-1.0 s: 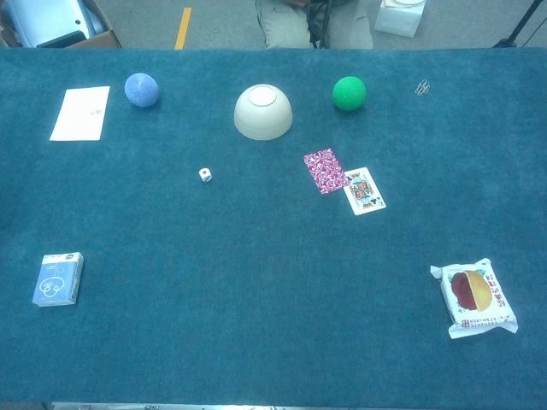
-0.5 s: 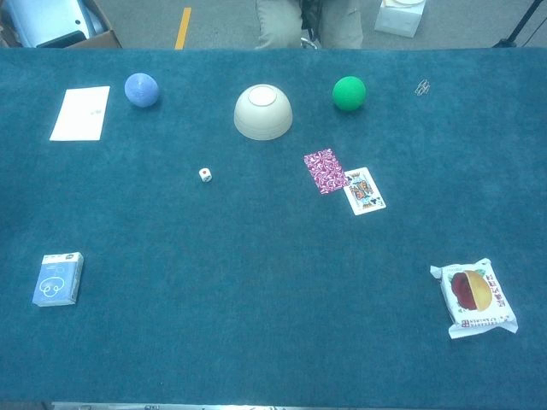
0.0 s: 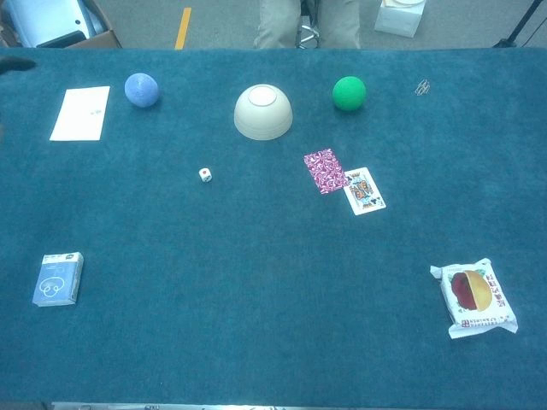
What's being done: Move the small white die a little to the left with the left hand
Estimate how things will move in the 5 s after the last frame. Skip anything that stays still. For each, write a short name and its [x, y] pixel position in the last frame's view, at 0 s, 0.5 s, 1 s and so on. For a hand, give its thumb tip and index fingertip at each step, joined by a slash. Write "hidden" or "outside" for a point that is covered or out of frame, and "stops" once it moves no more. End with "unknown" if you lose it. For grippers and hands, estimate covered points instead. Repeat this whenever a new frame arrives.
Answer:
small white die: [205, 175] [205, 175] [205, 175] [205, 175] [205, 175] [205, 175] [202, 176] [195, 177] [191, 178] [189, 177] [183, 175]
five-fingered robot hand: [0, 137]/[35, 64] [68, 172]/[142, 113] [114, 181]/[180, 133] [146, 192]/[206, 150] [160, 200]/[218, 162] [163, 205]/[217, 169] [156, 210]/[210, 174] [141, 209]/[198, 171] [137, 208]/[194, 170] [146, 211]/[201, 176] [134, 209]/[190, 173]
human hand on the left: outside outside outside outside outside [337, 7]/[334, 15] [337, 19]/[334, 28] [336, 23]/[333, 32] [333, 25]/[330, 34] [332, 28]/[330, 37] [333, 33]/[330, 41]
human hand on the right: outside outside outside outside outside [346, 5]/[345, 14] [344, 19]/[343, 29] [340, 28]/[339, 38] [335, 28]/[336, 38] [332, 24]/[333, 36] [331, 26]/[333, 39]

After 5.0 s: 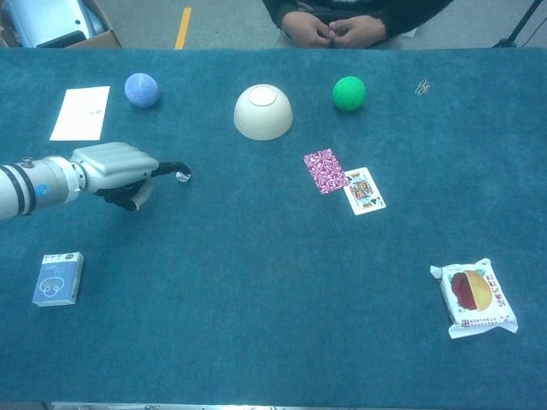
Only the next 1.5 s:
five-fingered robot hand: [134, 209]/[190, 173] [114, 202]/[173, 161] [50, 149]/[97, 79] outside
human hand on the left: [333, 33]/[330, 41] [335, 38]/[332, 47] [341, 42]/[334, 50] [359, 45]/[351, 52]
human hand on the right: [331, 26]/[333, 39] [338, 34]/[338, 44] [344, 40]/[349, 49] [381, 47]/[385, 54]

